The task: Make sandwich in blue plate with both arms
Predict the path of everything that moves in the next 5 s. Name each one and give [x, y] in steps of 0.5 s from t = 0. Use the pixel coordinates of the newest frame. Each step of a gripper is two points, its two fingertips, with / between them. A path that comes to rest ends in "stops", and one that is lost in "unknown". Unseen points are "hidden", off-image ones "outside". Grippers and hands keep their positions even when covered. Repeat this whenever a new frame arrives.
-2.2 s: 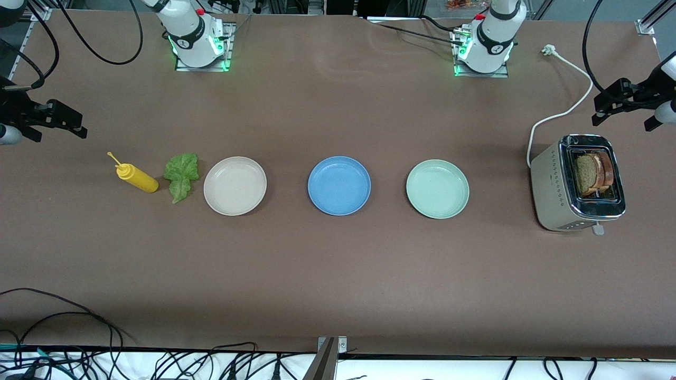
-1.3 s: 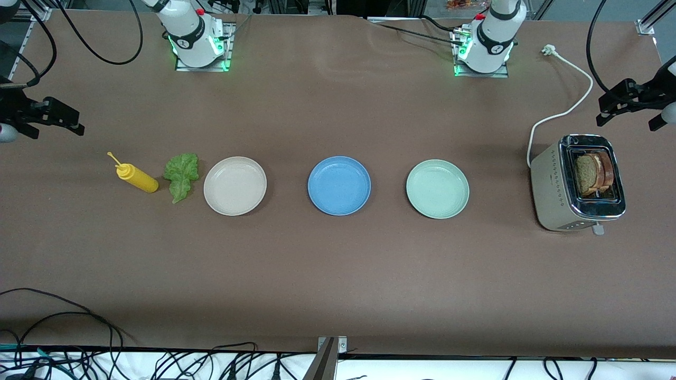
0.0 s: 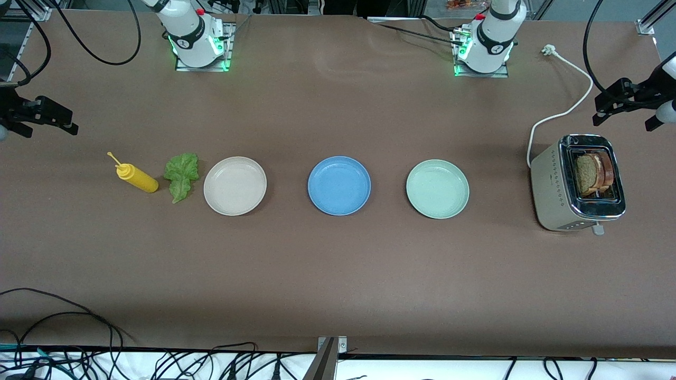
robot's left gripper: [596, 122]/[645, 127] [603, 124]/[652, 128] [619, 116]/[669, 118] [612, 119]/[658, 120] [607, 138]/[650, 138] [588, 150]/[626, 149] [577, 158]/[612, 157] [575, 166]/[609, 165] [575, 166]/[609, 166] [572, 168]/[605, 168] [570, 171]/[603, 171]

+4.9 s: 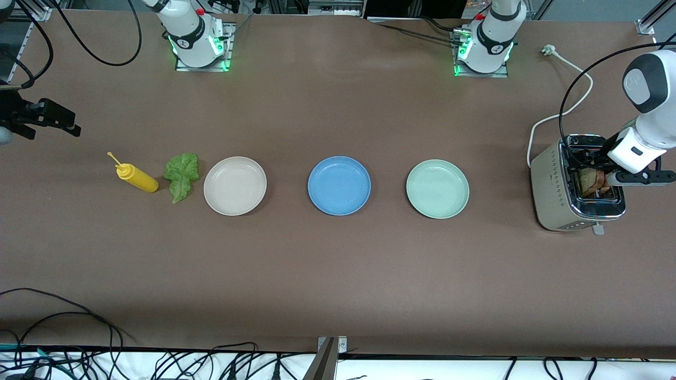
brown bread slice: [586, 174] [586, 174] [584, 175] [586, 175] [592, 174] [597, 173] [606, 172] [579, 173] [523, 178] [461, 183] [391, 187]
robot's left gripper: [570, 171]/[603, 171] [570, 172]/[602, 172] [575, 174]/[586, 174] [580, 174]/[584, 174] [592, 174]/[596, 174] [604, 170]/[608, 170] [622, 163]/[627, 164] [603, 165]/[607, 166] [534, 173]/[537, 173] [462, 178]/[465, 178] [397, 182]/[400, 182]

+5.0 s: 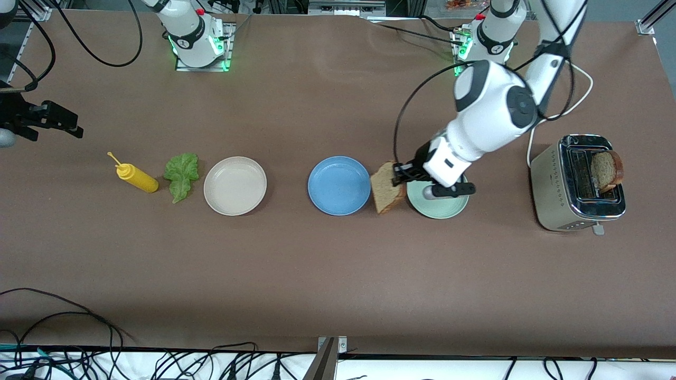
brown bread slice: [388, 187] [348, 190] [332, 185] [328, 182] [332, 184] [336, 186] [341, 188] stops
robot's left gripper: [394, 182]/[397, 182] [348, 186]/[351, 186] [333, 179]/[336, 179] [329, 178]/[332, 178] [331, 183]/[334, 182] [332, 190]/[348, 188] [353, 204]/[378, 199] [407, 212]/[430, 202] [475, 201]/[507, 196] [530, 188]/[568, 188] [562, 169]/[604, 169]
robot's right gripper: [38, 137]/[79, 134] [38, 137]/[80, 134] [37, 137]/[79, 134] [37, 137]/[79, 134] [37, 137]/[79, 134] [37, 137]/[79, 134] [37, 137]/[79, 134] [38, 137]/[80, 135] [62, 142]/[102, 137] [108, 172]/[143, 166] [145, 188]/[174, 181]

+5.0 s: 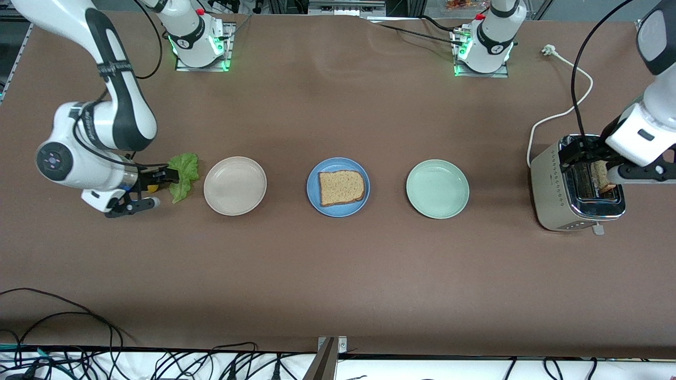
green lettuce leaf: [182, 175] [182, 175] [180, 174] [182, 174] [195, 176] [251, 184] [303, 186] [339, 178] stops
robot's left gripper: [563, 168]/[605, 168] [570, 148]/[615, 149] [576, 137]/[624, 138] [579, 138]/[627, 138] [589, 138]/[637, 137] stops
robot's right gripper: [146, 187]/[175, 181] [162, 182]/[185, 173] [169, 180]/[181, 176] [180, 178]/[181, 178] [181, 172]/[182, 172] [231, 179]/[233, 179] [303, 186]/[305, 187] [337, 177]/[339, 178] [319, 184]/[337, 188] [286, 197]/[317, 198] [229, 191]/[264, 190]

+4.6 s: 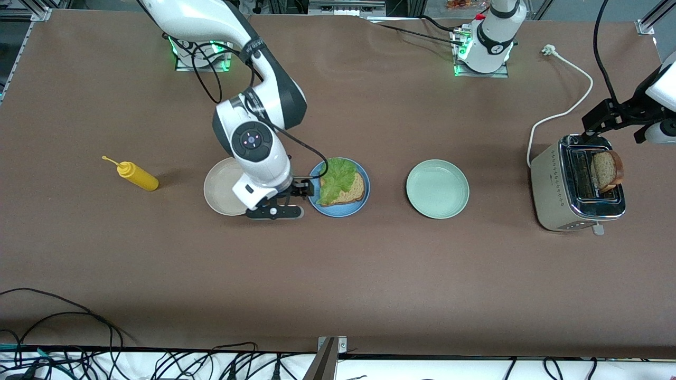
robot's left gripper: [586, 139]/[634, 139] [591, 136]/[640, 136] [600, 130]/[650, 128] [602, 132]/[650, 130] [605, 133]/[653, 130] [595, 132]/[643, 130] [597, 131]/[645, 129] [593, 130]/[640, 128] stops
robot's right gripper: [270, 197]/[302, 197] [206, 184]/[243, 183] [131, 160]/[171, 159] [83, 146]/[122, 145] [74, 145]/[113, 142] [39, 152]/[73, 136] [54, 166]/[72, 139] [75, 193]/[83, 164] [100, 210]/[103, 182] [137, 200]/[138, 174] [150, 190]/[148, 165]

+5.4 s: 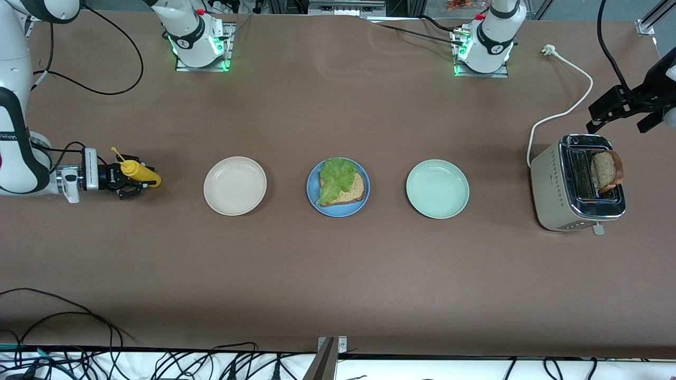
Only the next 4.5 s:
yellow mustard bottle: [139, 172] [138, 174] [149, 177] [178, 183] [213, 189] [250, 186] [276, 176] [292, 171] stops
robot's right gripper: [156, 182]/[155, 169] [154, 180]/[154, 173] [164, 182]/[163, 174] [182, 188]/[182, 180] [206, 194]/[208, 186] [242, 194]/[244, 187] [266, 187]/[267, 180] [278, 181]/[277, 175] [278, 182]/[277, 176] [281, 178]/[281, 172]

